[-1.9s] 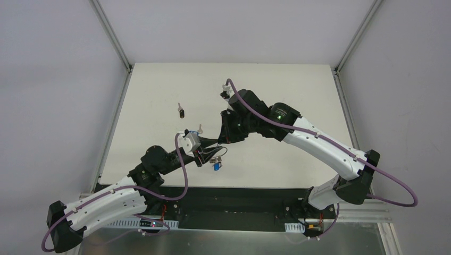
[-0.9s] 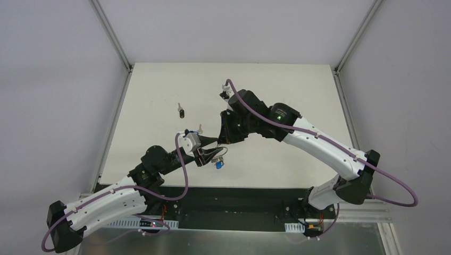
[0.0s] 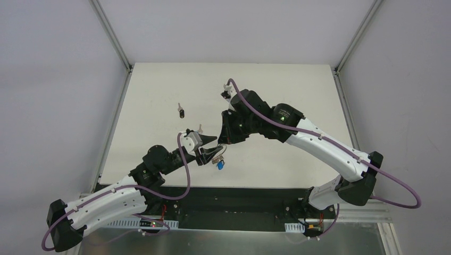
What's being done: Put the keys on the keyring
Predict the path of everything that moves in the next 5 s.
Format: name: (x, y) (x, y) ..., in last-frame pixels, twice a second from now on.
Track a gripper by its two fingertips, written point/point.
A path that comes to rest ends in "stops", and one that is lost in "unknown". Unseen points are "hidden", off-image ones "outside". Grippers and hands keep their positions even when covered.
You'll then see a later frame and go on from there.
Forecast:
large metal keyring: (219, 153) (219, 154) (218, 154) (217, 153) (215, 152) (206, 146) (193, 141) (179, 138) stops
key with solid blue head: (221, 164) (219, 165) (218, 164) (218, 163) (217, 165) (209, 158) (196, 154) (184, 152) stops
robot's left gripper: (217, 137)/(222, 145) (216, 136)/(221, 144) (217, 139)/(220, 143) (219, 142)/(220, 143) (218, 142)/(218, 143) (206, 134)/(207, 134) (190, 129)/(191, 129) (175, 127)/(176, 127) stops
robot's right gripper: (220, 141)/(220, 141) (220, 141)/(220, 141) (219, 141)/(219, 141) (219, 140)/(219, 140) (217, 141)/(221, 140) (224, 125)/(232, 124) (218, 119)/(226, 120) (202, 118)/(209, 120) (195, 130)/(204, 131) stops

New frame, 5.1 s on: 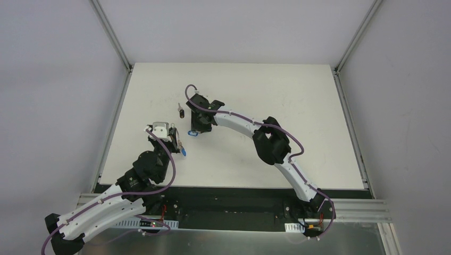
key with blue label tag: (196, 131) (196, 132) (202, 136) (211, 142) (218, 147) (222, 151) (227, 155) (227, 156) (227, 156) (228, 156) (234, 157)
robot's right gripper: (194, 131)/(202, 131) (198, 132)/(201, 132) (200, 132)/(200, 132) (210, 138)/(210, 138) (227, 150)/(227, 150) (231, 155)/(238, 153) (228, 156)/(234, 154) (227, 154)/(233, 153) (227, 155)/(231, 154) (229, 154)/(229, 154) (234, 151)/(234, 151)

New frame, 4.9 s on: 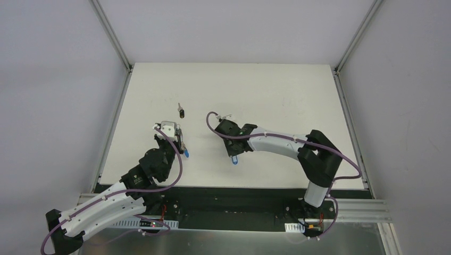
large metal keyring: (180, 137) (188, 138) (197, 142) (205, 146) (208, 145) (209, 145) (208, 145) (208, 144) (207, 144) (207, 142) (210, 146)
key with solid blue head: (186, 152) (193, 152) (201, 154) (208, 157) (211, 156) (211, 156) (211, 156) (211, 155) (211, 155) (210, 153) (211, 157)
key with blue label tag: (234, 158) (233, 149) (223, 149) (213, 149) (211, 147) (210, 146) (210, 145) (209, 145) (207, 143) (206, 142) (209, 135)
robot's left gripper: (178, 128)/(179, 128) (186, 128)/(187, 128) (197, 133)/(198, 133) (203, 137)/(204, 138) (206, 138)/(207, 138) stops
robot's right gripper: (233, 152)/(233, 152) (233, 146)/(233, 146) (224, 147)/(224, 147) (215, 144)/(215, 144) (212, 141)/(212, 141) (210, 139)/(210, 139) (208, 141)/(208, 141) (207, 141)/(207, 141) (207, 140)/(207, 140) (205, 137)/(205, 137) (203, 128)/(203, 128)

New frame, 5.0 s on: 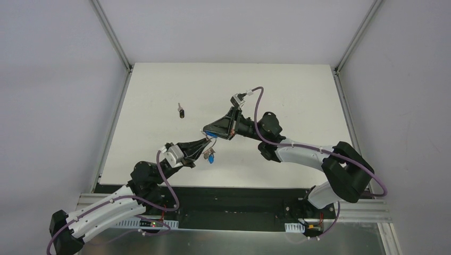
key with blue label tag: (209, 135) (216, 138) (220, 143) (216, 151) (209, 148) (206, 145) (204, 145) (203, 147) stops
robot's right gripper: (203, 127)/(203, 127) (204, 127)/(204, 127) (222, 135)/(222, 135) (215, 145)/(215, 145) (209, 142)/(209, 142) (207, 139)/(207, 139) (204, 139)/(204, 139) stops

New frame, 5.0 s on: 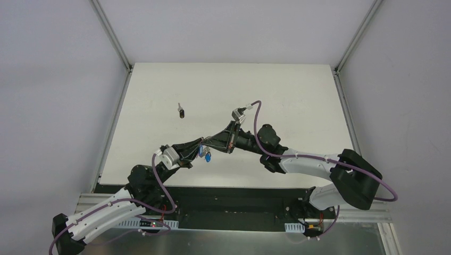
large metal keyring: (206, 144) (206, 145) (210, 146) (213, 138) stops
key with solid blue head: (208, 156) (208, 156) (212, 158) (214, 151) stops
key with blue label tag: (201, 149) (202, 150) (209, 151) (211, 151) (212, 150) (214, 149) (213, 151) (213, 150) (213, 150) (213, 146) (212, 144)
robot's left gripper: (204, 138)/(205, 139) (205, 139)/(205, 140) (208, 140)/(209, 141) (211, 131)/(211, 132) stops
robot's right gripper: (203, 141)/(203, 141) (203, 142)/(203, 142) (210, 143)/(210, 143) (213, 145)/(213, 145) (212, 140)/(212, 140) (215, 140)/(215, 140) (213, 139)/(213, 139) (213, 139)/(213, 139) (213, 139)/(213, 139) (214, 137)/(214, 137) (213, 135)/(213, 135)

